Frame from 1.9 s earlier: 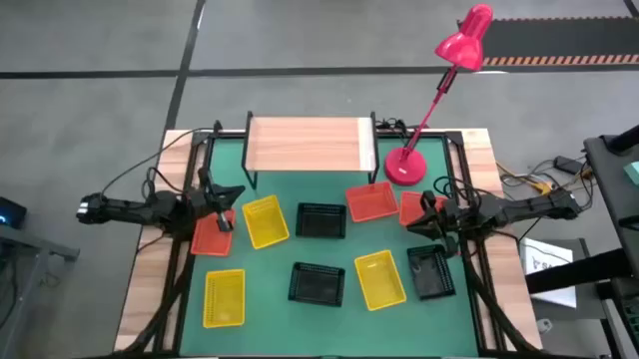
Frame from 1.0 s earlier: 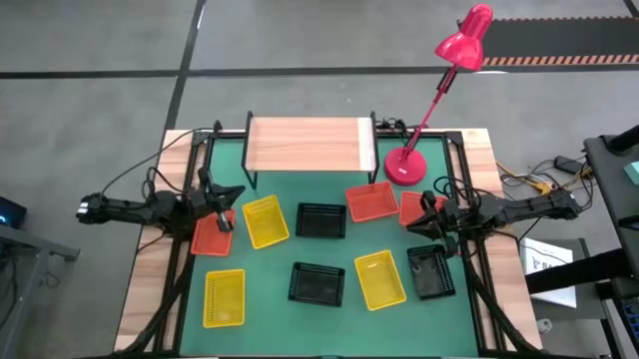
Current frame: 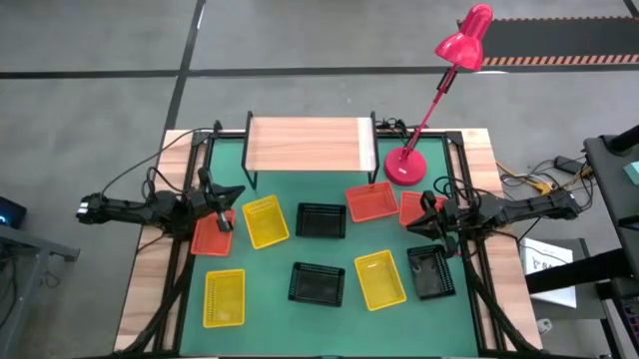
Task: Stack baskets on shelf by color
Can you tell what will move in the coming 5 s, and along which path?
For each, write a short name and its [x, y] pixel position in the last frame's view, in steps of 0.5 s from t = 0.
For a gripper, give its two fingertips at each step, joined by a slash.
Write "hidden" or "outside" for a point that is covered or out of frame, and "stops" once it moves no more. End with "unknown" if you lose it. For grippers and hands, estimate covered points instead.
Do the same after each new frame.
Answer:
robot's left gripper: [246, 189]/[246, 189] [246, 189]/[246, 189] [246, 189]/[246, 189] [246, 189]/[246, 189] [240, 200]/[240, 200] [226, 190]/[226, 190] [243, 188]/[243, 188] [299, 216]/[299, 216] [320, 243]/[320, 243] [273, 250]/[273, 250] [271, 242]/[272, 247]
robot's right gripper: [405, 231]/[405, 230] [405, 231]/[405, 230] [405, 231]/[405, 230] [404, 233]/[404, 232] [405, 227]/[404, 226] [410, 208]/[410, 207] [418, 206]/[418, 205] [427, 204]/[427, 202] [432, 201]/[433, 199] [429, 202]/[429, 200] [426, 203]/[426, 202]

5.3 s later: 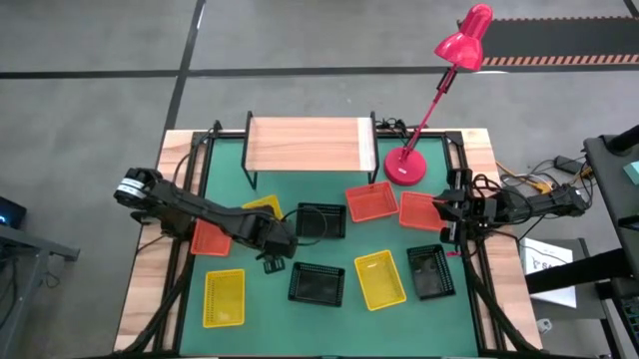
yellow plastic basket: [266, 221] [266, 221] [273, 226] [281, 230] [307, 184] [284, 148] [274, 143] stops
robot's left gripper: [281, 238]/[282, 249] [274, 238]/[277, 249] [275, 245]/[275, 245] [278, 250]/[278, 250] [302, 205]/[302, 205] [284, 162]/[284, 162] [276, 163]/[276, 163] [275, 162]/[275, 166] [275, 160]/[274, 168] [283, 153]/[283, 163] [312, 158]/[312, 159]

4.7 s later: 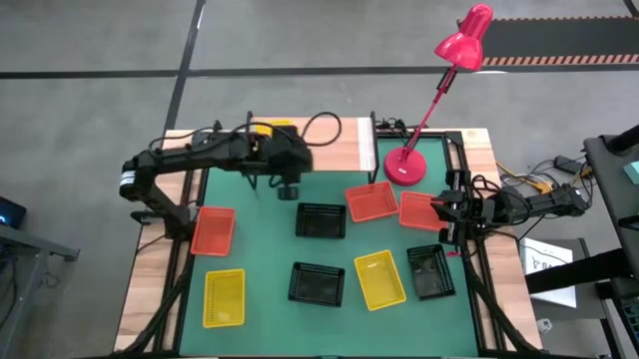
robot's left gripper: [307, 160]/[307, 168] [302, 149]/[302, 150] [295, 142]/[295, 142] [289, 139]/[289, 140] [288, 141]/[288, 141] [310, 209]/[310, 209] [297, 201]/[297, 201] [279, 189]/[279, 190] [270, 182]/[271, 182] stops
robot's right gripper: [423, 205]/[423, 203] [423, 205]/[423, 204] [423, 205]/[423, 204] [423, 205]/[423, 204] [421, 206]/[421, 205] [411, 205]/[411, 203] [388, 210]/[388, 208] [365, 220]/[365, 219] [349, 227]/[349, 226] [342, 231]/[339, 228] [344, 226]/[336, 219]

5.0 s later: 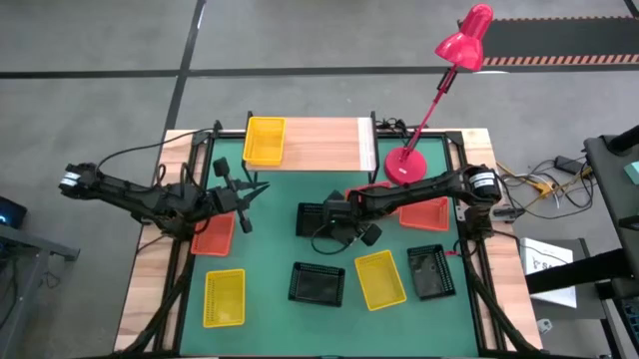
black plastic basket: [321, 220] [321, 219] [321, 219] [309, 219] [307, 191] [315, 146] [312, 144] stops
robot's left gripper: [267, 181]/[267, 182] [267, 181]/[267, 182] [264, 176]/[265, 177] [250, 169]/[251, 170] stops
robot's right gripper: [344, 226]/[336, 219] [340, 228]/[338, 226] [332, 235]/[332, 235] [314, 246]/[314, 246] [312, 215]/[312, 215] [313, 167]/[313, 167] [309, 166]/[309, 166] [304, 163]/[304, 162] [307, 161]/[308, 153] [331, 154]/[332, 147] [333, 137]/[333, 137]

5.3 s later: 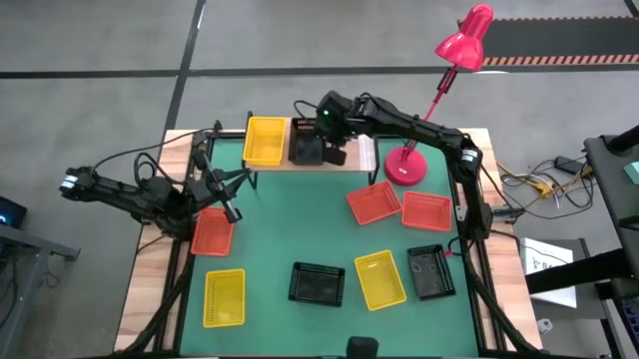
robot's left gripper: [247, 167]/[248, 168] [247, 167]/[248, 168] [247, 167]/[248, 168] [247, 167]/[248, 168] [267, 171]/[267, 171] [268, 158]/[268, 158] [275, 146]/[275, 146] [284, 144]/[284, 144] [278, 140]/[278, 140] [291, 189]/[291, 189] [287, 184]/[287, 184]
robot's right gripper: [327, 134]/[327, 134] [326, 134]/[326, 134] [323, 144]/[323, 144] [334, 154]/[334, 154] [339, 197]/[339, 197] [352, 229]/[352, 229] [359, 239]/[359, 239] [360, 240]/[360, 240] [358, 237]/[358, 237] [356, 236]/[356, 233] [351, 234]/[357, 227]

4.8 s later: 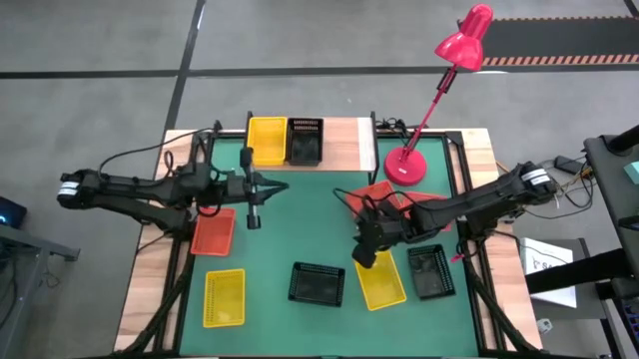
red plastic basket: [374, 202] [374, 202] [374, 202] [369, 209] [361, 221] [350, 217] [347, 170] [346, 144] stops
robot's right gripper: [352, 239]/[356, 232] [350, 218]/[357, 213] [349, 219]/[355, 214] [354, 221]/[354, 221] [357, 240]/[357, 240] [357, 250]/[357, 250] [350, 191]/[350, 191] [351, 163]/[351, 163] [349, 160]/[349, 160] [350, 161]/[350, 155] [343, 158]/[343, 150]

